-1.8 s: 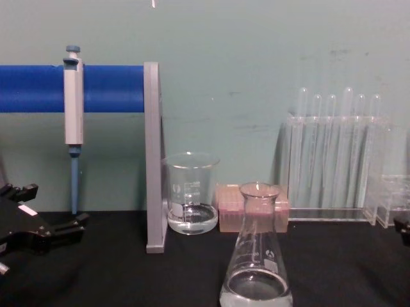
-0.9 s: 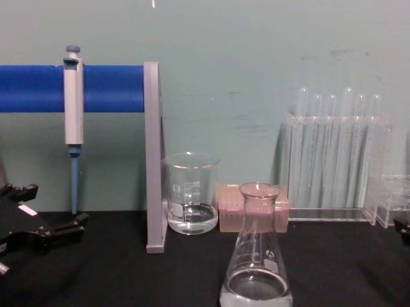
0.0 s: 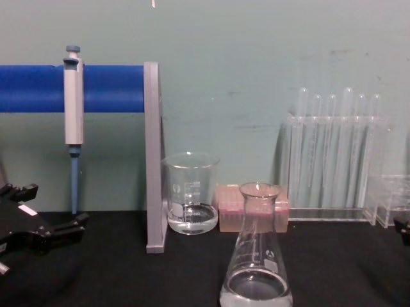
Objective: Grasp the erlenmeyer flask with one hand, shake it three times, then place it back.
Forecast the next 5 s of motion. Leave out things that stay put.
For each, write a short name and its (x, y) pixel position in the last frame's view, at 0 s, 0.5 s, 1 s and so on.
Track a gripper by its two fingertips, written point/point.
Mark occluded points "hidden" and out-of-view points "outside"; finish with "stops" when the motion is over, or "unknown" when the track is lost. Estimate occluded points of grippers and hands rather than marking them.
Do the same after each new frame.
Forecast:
robot's right gripper: (400, 221)/outside (400, 220)/outside (406, 230)/outside (393, 237)/outside (357, 240)/(393, 210) (324, 245)/(357, 214) (296, 238)/(327, 209) (278, 226)/(308, 199) (263, 217)/(291, 192) (249, 215)/(277, 189) (237, 217)/(264, 191)

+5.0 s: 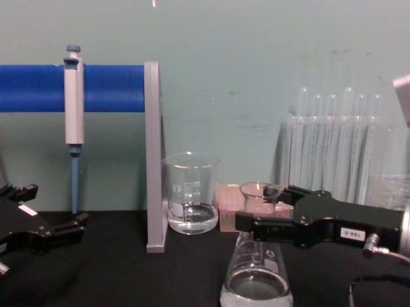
glass erlenmeyer flask: (257, 249) (257, 249) (257, 249) (257, 249) (258, 248) (258, 246) (264, 241) (288, 223) (313, 205) (326, 195) (303, 203)
robot's right gripper: (237, 217)/(264, 191) (232, 220)/(260, 195) (232, 220)/(261, 194) (233, 218)/(259, 195) (240, 212)/(253, 200) (240, 212)/(253, 200) (243, 200)/(257, 189) (268, 166)/(285, 157) (308, 146)/(328, 139) (317, 148)/(337, 142) (291, 153)/(309, 145)

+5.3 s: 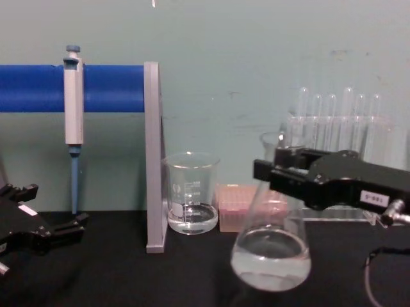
glass erlenmeyer flask: (274, 214) (245, 226) (252, 218) (297, 205) (355, 194) (389, 187) (323, 193) (265, 199) (237, 207) (266, 194) (336, 175)
robot's right gripper: (256, 165)/(273, 154) (219, 177)/(236, 163) (227, 170)/(244, 157) (288, 150)/(306, 141) (366, 141)/(387, 135) (389, 139)/outside (322, 142)/(341, 134) (242, 152)/(260, 141) (219, 156)/(236, 144) (246, 145)/(264, 135) (326, 129)/(345, 122)

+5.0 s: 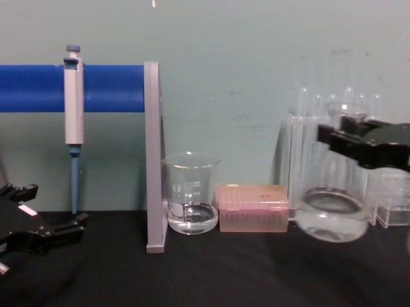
glass erlenmeyer flask: (336, 175) (382, 173) (388, 172) (359, 174) (316, 181) (279, 193) (266, 211) (262, 236) (260, 243) (258, 249) (258, 250)
robot's right gripper: (326, 129)/(345, 122) (381, 129)/(402, 123) (381, 127)/(402, 121) (350, 128)/(370, 122) (299, 134)/(317, 127) (265, 144)/(283, 136) (251, 164)/(267, 155) (245, 189)/(261, 179) (241, 204)/(256, 193) (239, 212)/(254, 201) (239, 214)/(254, 204)

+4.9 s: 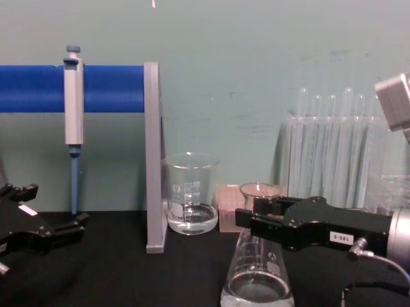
robot's right gripper: (239, 214)/(254, 203) (240, 215)/(255, 204) (239, 219)/(256, 207) (232, 224)/(263, 201) (231, 223)/(264, 200) (240, 227)/(272, 203) (280, 253)/(309, 225) (358, 215)/(397, 201) (359, 197)/(402, 187) (326, 206)/(368, 196) (321, 207)/(363, 197)

